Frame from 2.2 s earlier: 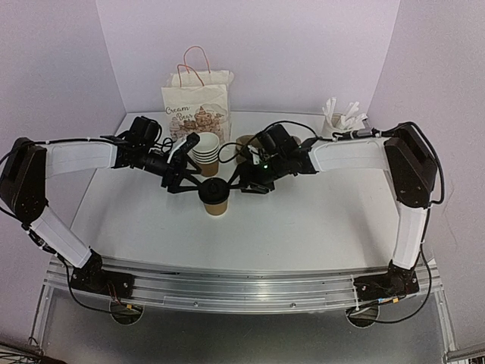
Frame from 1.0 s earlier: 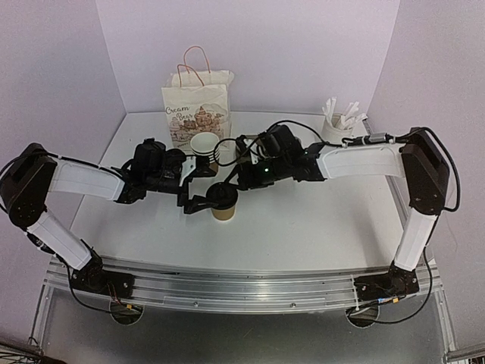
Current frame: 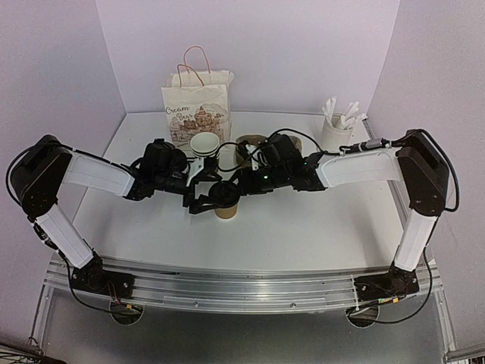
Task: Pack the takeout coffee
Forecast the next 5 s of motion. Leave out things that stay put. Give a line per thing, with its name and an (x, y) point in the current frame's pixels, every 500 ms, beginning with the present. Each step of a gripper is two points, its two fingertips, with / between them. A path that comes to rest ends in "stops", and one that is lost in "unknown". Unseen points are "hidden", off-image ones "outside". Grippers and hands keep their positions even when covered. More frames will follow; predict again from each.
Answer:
white paper bag with orange handles: (198, 108) (198, 108) (198, 108) (198, 108) (198, 108) (198, 108) (198, 108) (198, 108) (198, 108) (200, 93) (203, 75)
left gripper: (222, 205)/(223, 178) (223, 203)/(225, 177) (225, 203)/(227, 179) (226, 205)/(228, 180) (221, 207)/(226, 181) (204, 167)/(203, 143) (187, 127)/(180, 105) (174, 96)/(162, 75) (177, 96)/(170, 77) (178, 83)/(173, 70) (178, 68)/(174, 60)
right gripper: (227, 184)/(232, 193) (227, 184)/(232, 193) (229, 183)/(233, 194) (230, 184)/(234, 198) (230, 184)/(234, 198) (229, 163)/(233, 173) (229, 142)/(232, 149) (229, 125)/(231, 129) (229, 123)/(230, 126) (237, 108)/(238, 112) (246, 91)/(248, 96)

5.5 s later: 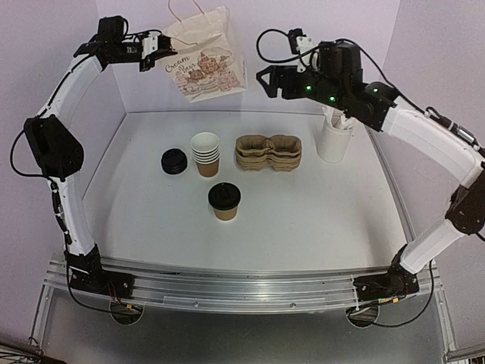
white paper bag with orange handles: (205, 56) (244, 113) (282, 170) (294, 219) (300, 216) (305, 212) (304, 211) (304, 211) (309, 211) (318, 201) (315, 195)
left gripper: (178, 52)/(176, 50) (211, 104)/(209, 101) (244, 156)/(242, 152) (259, 202)/(259, 198) (264, 197)/(272, 188) (269, 190)/(288, 174) (260, 175)/(286, 143) (251, 155)/(270, 119) (243, 143)/(257, 105) (245, 137)/(252, 97) (242, 144)/(247, 105)
right gripper: (256, 74)/(258, 79) (304, 97)/(307, 102) (351, 120)/(355, 126) (376, 143)/(379, 147) (362, 157)/(364, 161) (352, 170)/(354, 174) (349, 155)/(351, 159) (329, 160)/(332, 164) (326, 166)/(327, 171) (338, 158)/(340, 162) (339, 154)/(341, 158)

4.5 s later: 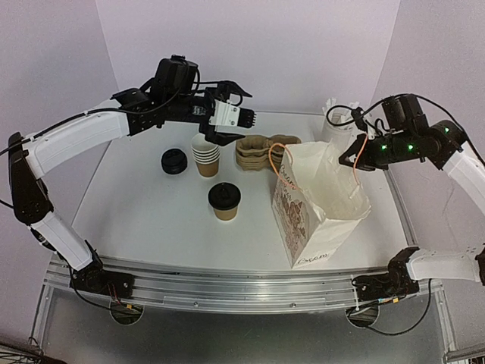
left gripper: (246, 136)/(252, 96) (242, 145)/(247, 105) (241, 143)/(245, 101) (252, 152)/(265, 121) (270, 152)/(278, 135) (273, 150)/(275, 146) (267, 158)/(268, 155) (266, 159)/(268, 156) (264, 159)/(264, 156) stops
right gripper: (338, 158)/(339, 162) (340, 154)/(341, 158) (332, 156)/(333, 160) (332, 160)/(333, 164) (331, 161)/(331, 165) (333, 162)/(333, 167) (328, 167)/(330, 171) (329, 169)/(330, 173) (330, 171)/(333, 176) (340, 165)/(355, 181) (369, 154)/(373, 159)

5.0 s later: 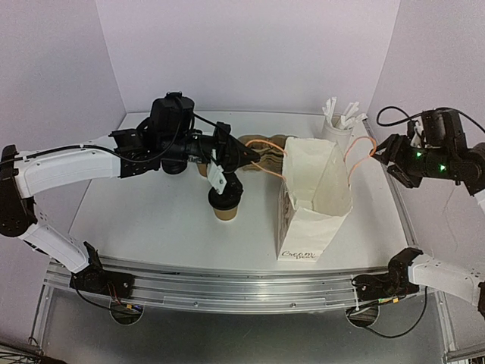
left gripper: (260, 159)/(261, 156) (260, 168)/(261, 163) (252, 167)/(259, 145) (218, 116)/(211, 71) (218, 95)/(212, 73) (217, 79)/(212, 76) (213, 88)/(209, 86) (208, 94)/(205, 92) (206, 99)/(203, 97) (206, 107)/(203, 104) (205, 108)/(202, 106)
right gripper: (371, 153)/(374, 157) (369, 133)/(372, 136) (359, 113)/(363, 117) (339, 81)/(345, 87) (322, 78)/(327, 85) (305, 77)/(310, 84) (287, 86)/(293, 91) (265, 107)/(272, 109) (260, 122)/(267, 124) (262, 133)/(269, 136) (264, 143)/(271, 146)

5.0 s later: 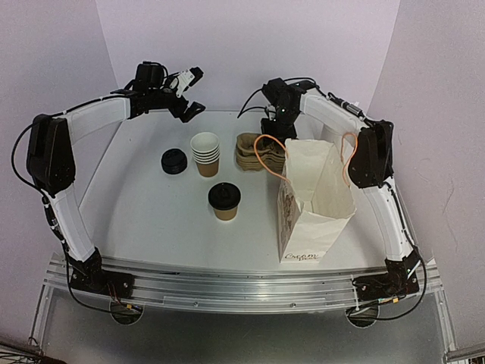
brown cardboard cup carrier: (268, 147) (270, 144) (270, 143) (270, 136) (277, 114) (285, 90) (310, 106) (327, 160) (330, 178) (327, 187) (323, 194)
left gripper: (205, 108)/(202, 106) (205, 108)/(202, 106) (205, 108)/(202, 106) (207, 109)/(204, 107) (211, 113)/(207, 101) (215, 118)/(210, 95) (233, 134)/(235, 100) (251, 148)/(268, 110) (267, 159)/(277, 146) (269, 162)/(273, 157) (266, 161)/(268, 158)
right gripper: (264, 143)/(271, 146) (265, 143)/(270, 145) (265, 143)/(269, 145) (267, 133)/(270, 135) (276, 109)/(278, 112) (286, 83)/(287, 86) (311, 95)/(310, 99) (323, 152)/(324, 156) (324, 169)/(325, 173) (318, 180)/(320, 183) (312, 189)/(314, 192)

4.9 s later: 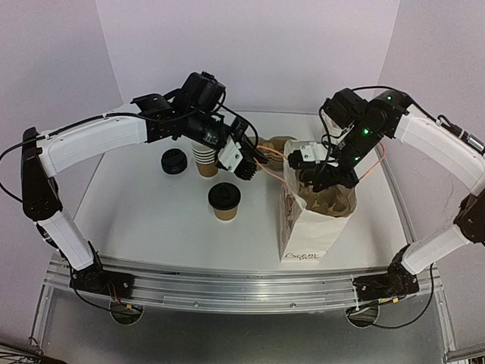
white paper bag with orange handles: (314, 198) (312, 197) (311, 196) (305, 196) (309, 193) (302, 193) (299, 190) (290, 190) (293, 189) (303, 190) (304, 191)
brown cardboard cup carrier: (324, 193) (320, 196) (318, 200) (310, 204) hidden hidden hidden (293, 187) (297, 187) (304, 194) (304, 197)
left gripper: (267, 162)/(269, 160) (265, 156)/(266, 154) (264, 154)/(265, 152) (267, 150)/(268, 147) (271, 135)/(273, 132) (273, 134)/(274, 131) (273, 133)/(274, 130) (269, 136)/(271, 134) (265, 144)/(266, 141) (258, 155)/(260, 153) (256, 157)/(257, 155)
right gripper: (313, 188)/(314, 191) (310, 191)/(312, 194) (310, 199)/(312, 202) (304, 204)/(306, 207) (308, 207)/(310, 210) (296, 218)/(299, 220) (291, 220)/(294, 222) (295, 196)/(299, 199) (297, 186)/(303, 190) (298, 195)/(304, 198) (295, 180)/(299, 183)

